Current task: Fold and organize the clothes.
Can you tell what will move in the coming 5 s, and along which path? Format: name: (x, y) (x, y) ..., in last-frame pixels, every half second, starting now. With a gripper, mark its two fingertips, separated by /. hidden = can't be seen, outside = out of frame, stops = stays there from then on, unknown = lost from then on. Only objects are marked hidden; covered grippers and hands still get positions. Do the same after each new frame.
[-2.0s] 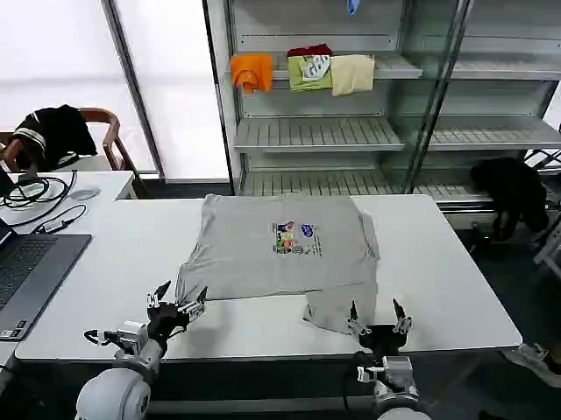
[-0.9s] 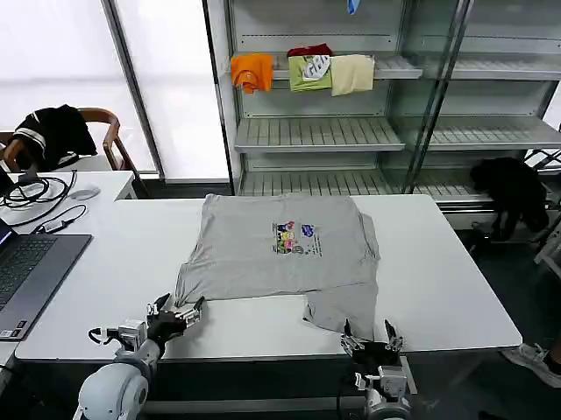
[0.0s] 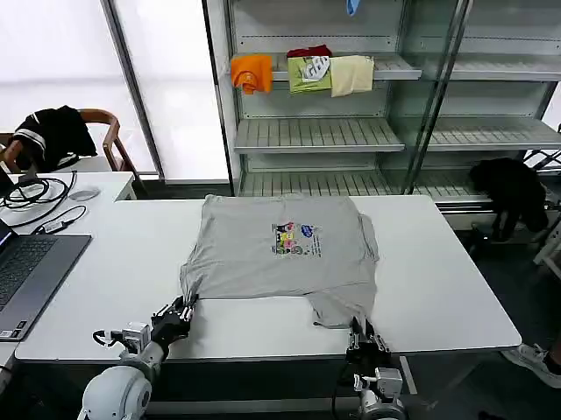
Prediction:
grey printed T-shirt: (286, 253) (284, 253) (282, 247) (282, 235) (282, 227) stops
robot's left gripper: (192, 299)/(193, 299) (192, 292)/(192, 292) (192, 266)/(193, 266) (191, 236)/(191, 236) (190, 225)/(191, 225) (180, 227)/(205, 225) (180, 228)/(206, 227) (177, 230)/(203, 229) (178, 243)/(205, 244) (176, 247)/(204, 247) (174, 247)/(201, 247)
robot's right gripper: (357, 317)/(357, 317) (360, 296)/(360, 296) (366, 255)/(366, 255) (355, 216)/(355, 216) (344, 202)/(344, 202) (326, 207)/(353, 205) (326, 208)/(352, 210) (333, 213)/(360, 215) (353, 231)/(382, 232) (354, 235)/(383, 235) (349, 240)/(377, 240)

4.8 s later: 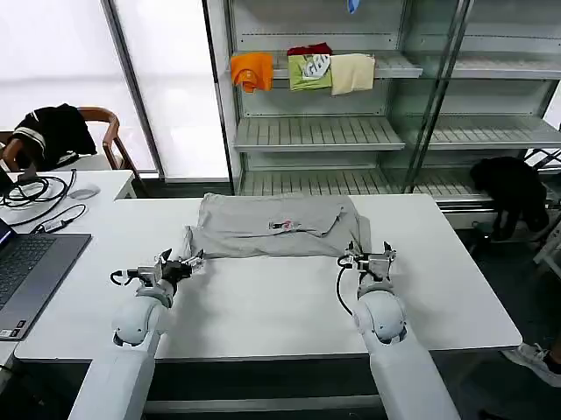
grey printed T-shirt: (279, 227) (279, 227) (279, 228) (280, 231) (283, 238) (287, 249) (290, 264) (290, 276) stops
robot's left gripper: (174, 247)/(201, 247) (179, 248)/(202, 248) (192, 255)/(193, 255) (192, 257)/(192, 257) (189, 262)/(190, 262) (186, 273)/(187, 273) (189, 301)/(189, 301) (171, 315)/(203, 319) (165, 301)/(198, 305) (161, 254)/(194, 259) (181, 220)/(209, 223)
robot's right gripper: (351, 238)/(379, 238) (353, 244)/(369, 244) (359, 251)/(359, 251) (361, 256)/(361, 256) (366, 263)/(366, 263) (378, 277)/(378, 277) (387, 302)/(387, 302) (376, 311)/(410, 312) (392, 287)/(428, 291) (387, 237)/(420, 241) (359, 190)/(388, 191)

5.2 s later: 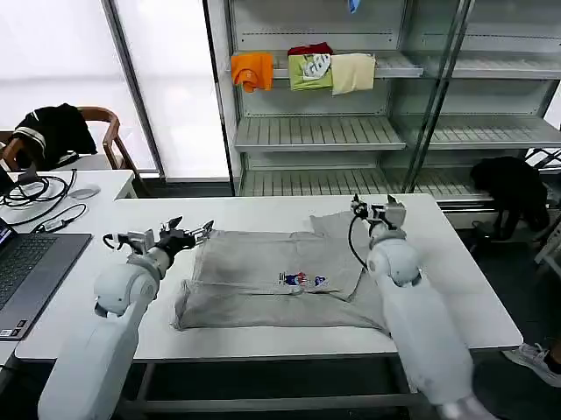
grey printed T-shirt: (290, 276) (290, 276) (290, 276) (290, 276) (289, 276) (286, 275) (283, 274) (282, 273) (280, 272) (278, 278) (276, 287)
robot's left gripper: (188, 215)/(215, 218) (202, 225)/(227, 228) (207, 228)/(231, 231) (206, 228)/(230, 231) (216, 234)/(217, 234) (217, 237)/(218, 237) (217, 229)/(217, 229) (212, 224)/(212, 224) (206, 225)/(207, 225) (198, 235)/(199, 235) (199, 256)/(200, 256)
robot's right gripper: (349, 182)/(376, 182) (337, 192)/(361, 192) (342, 204)/(366, 204) (339, 211)/(363, 210) (347, 217)/(347, 217) (348, 222)/(348, 222) (349, 220)/(349, 220) (343, 199)/(343, 199) (347, 194)/(347, 194) (352, 207)/(352, 207) (356, 238)/(356, 238)

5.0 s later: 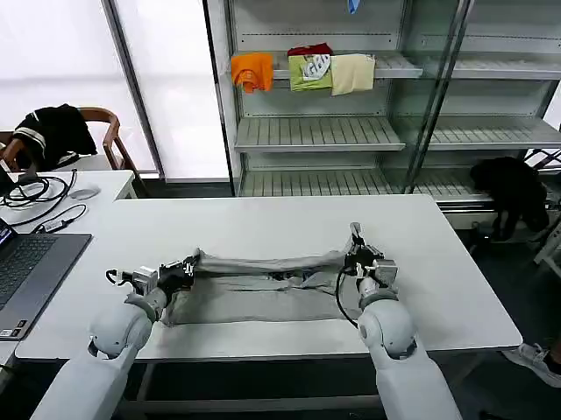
grey printed T-shirt: (276, 287) (279, 291) (280, 291) (282, 295) (282, 295) (282, 296) (282, 296) (282, 296) (267, 292) (206, 286) (161, 280)
robot's left gripper: (199, 256)/(200, 256) (199, 270)/(200, 270) (201, 272)/(202, 272) (193, 269)/(219, 277) (193, 259)/(219, 267) (182, 257)/(210, 263) (178, 271)/(205, 275) (192, 280)/(192, 280) (181, 277)/(181, 277) (114, 257)/(114, 257) (67, 240)/(68, 240)
robot's right gripper: (356, 238)/(356, 238) (360, 264)/(360, 264) (360, 274)/(360, 274) (348, 278)/(376, 278) (352, 267)/(383, 267) (366, 250)/(399, 250) (380, 246)/(414, 246) (384, 242)/(419, 242) (381, 241)/(415, 242) stops

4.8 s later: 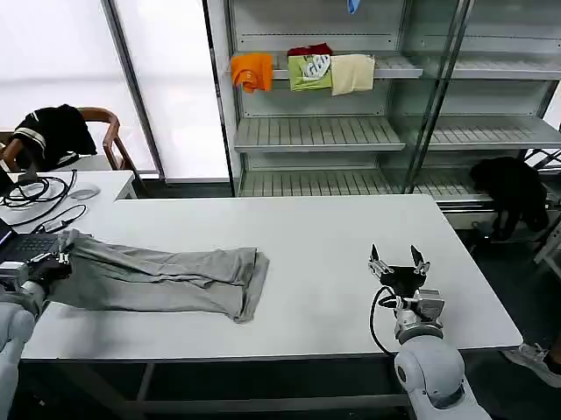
grey printed T-shirt: (156, 280) (169, 279) (198, 282) (202, 282) stops
robot's left gripper: (68, 242)/(68, 242) (105, 239)/(106, 239) (177, 241)/(177, 241) (221, 243)/(221, 243) (227, 249)/(252, 260) (240, 256)/(265, 264) (258, 239)/(284, 240) (179, 237)/(205, 233) (143, 260)/(169, 255) (147, 270)/(172, 266) (168, 273)/(168, 273)
robot's right gripper: (376, 240)/(410, 241) (385, 244)/(419, 245) (391, 254)/(426, 256) (387, 259)/(421, 262) (382, 265)/(415, 268) (380, 264)/(413, 267) (373, 259)/(406, 261) (363, 254)/(395, 253) (358, 254)/(391, 253) (358, 256)/(390, 256) (357, 259)/(389, 258)

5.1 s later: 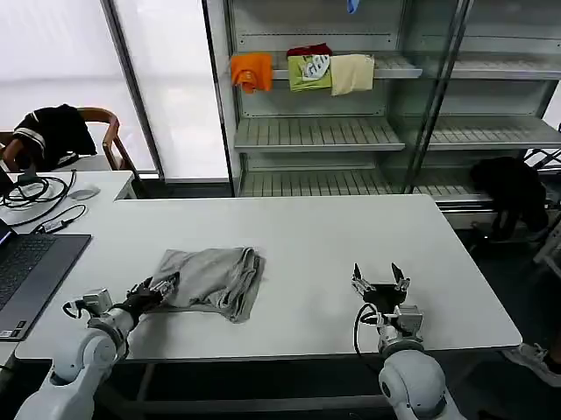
grey printed T-shirt: (206, 283) (206, 283) (163, 277) (102, 268) (102, 268) (159, 266) (209, 267) (237, 269) stops
robot's left gripper: (169, 274)/(170, 274) (169, 273)/(169, 273) (140, 265)/(140, 265) (49, 243)/(49, 243) (77, 245)/(77, 245) (190, 241)/(191, 241) (251, 254)/(276, 262) (270, 242)/(297, 248) (224, 227)/(253, 231) (183, 231)/(213, 234) (165, 241)/(196, 241)
robot's right gripper: (357, 259)/(389, 258) (357, 255)/(389, 254) (356, 251)/(388, 251) (357, 252)/(389, 252) (360, 257)/(393, 257) (365, 266)/(397, 266) (363, 268)/(395, 268) (351, 269)/(382, 269) (313, 260)/(340, 265) (277, 251)/(303, 258) (275, 258)/(282, 260)

